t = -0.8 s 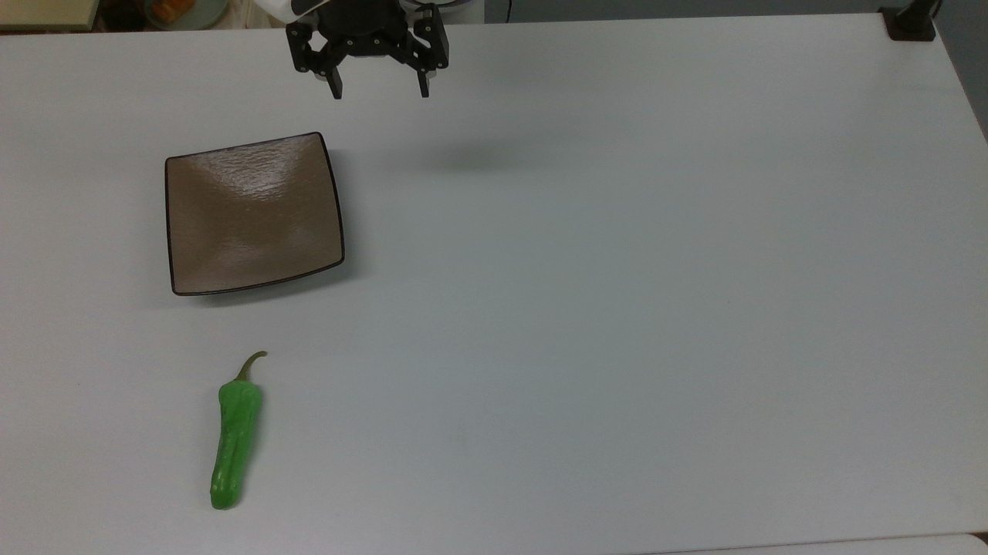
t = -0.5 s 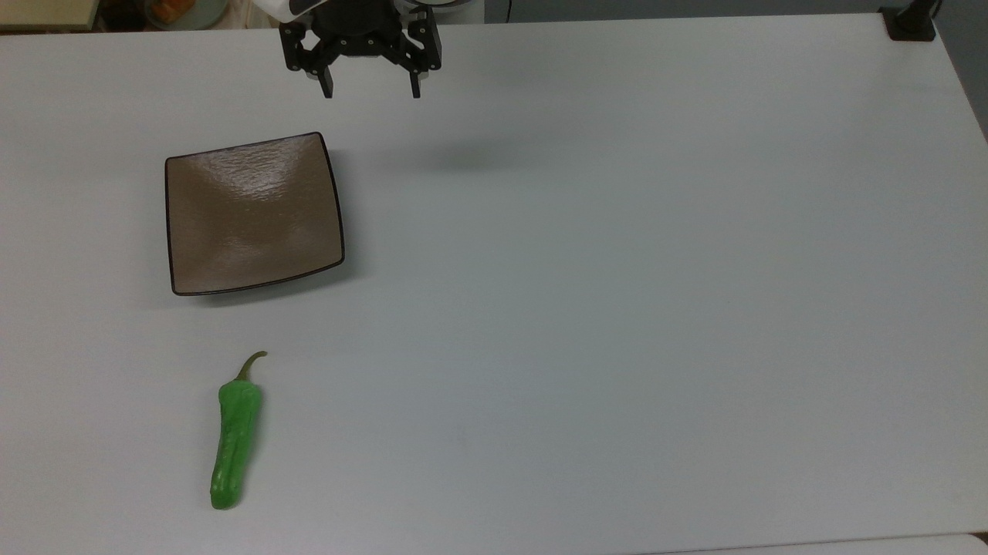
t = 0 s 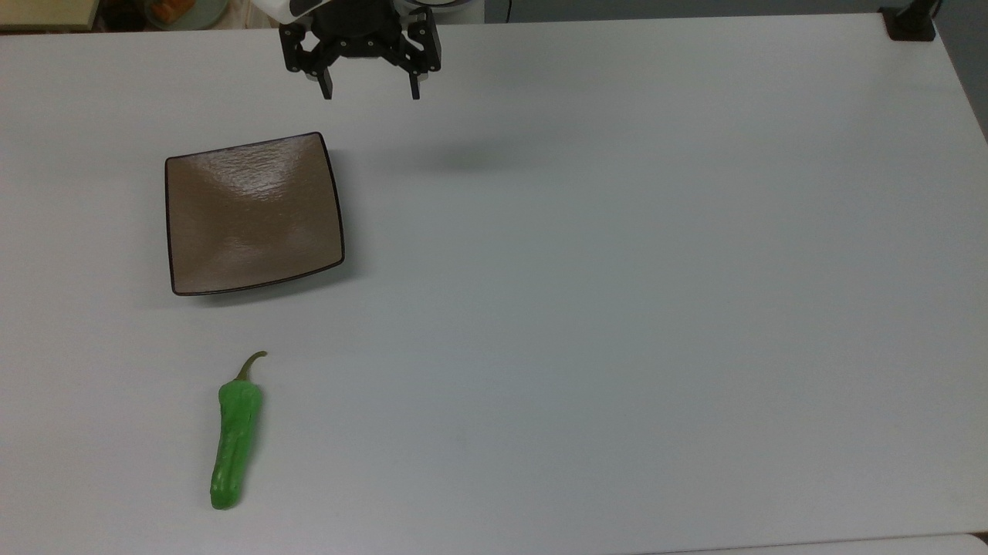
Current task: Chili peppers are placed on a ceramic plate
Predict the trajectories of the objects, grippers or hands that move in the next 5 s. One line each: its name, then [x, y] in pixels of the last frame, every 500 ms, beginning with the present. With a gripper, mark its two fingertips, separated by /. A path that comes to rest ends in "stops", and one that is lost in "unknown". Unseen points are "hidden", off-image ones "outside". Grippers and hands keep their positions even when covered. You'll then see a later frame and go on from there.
green chili pepper: [236, 436] [236, 436] [236, 436] [236, 436] [236, 436] [239, 437] [235, 436] [221, 393] [244, 274] [270, 212] [264, 210]
gripper: [332, 94]/[412, 94] [310, 153]/[392, 155] [207, 254]/[296, 265] [189, 370]/[272, 384] [207, 402]/[281, 415] [226, 415]/[282, 424] [228, 423]/[261, 429] [217, 378]/[252, 384] [231, 251]/[266, 252] [231, 180]/[282, 176] [230, 157]/[303, 148]

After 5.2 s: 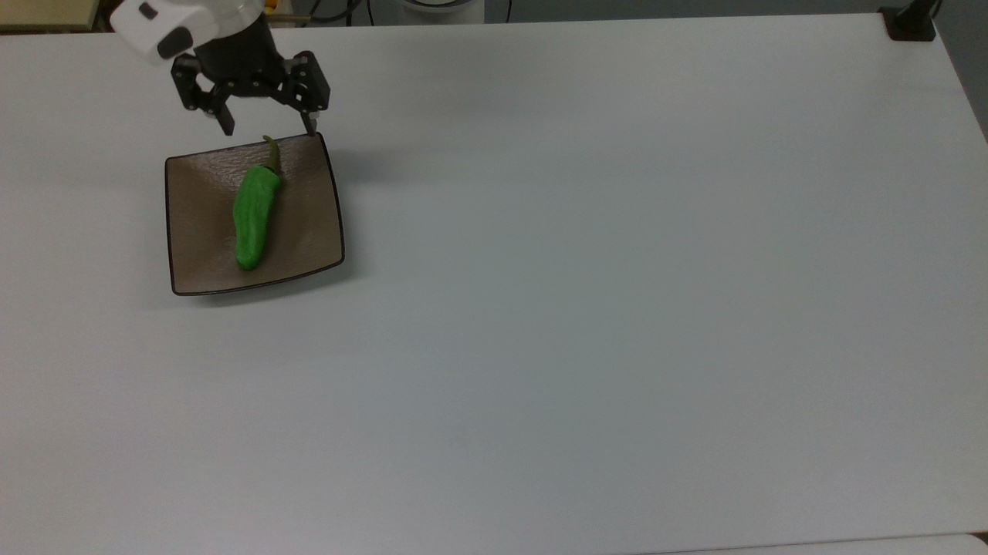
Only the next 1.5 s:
gripper: [234, 131]/[309, 132] [304, 99]/[384, 105] [335, 86]/[420, 90] [333, 86]/[418, 91]

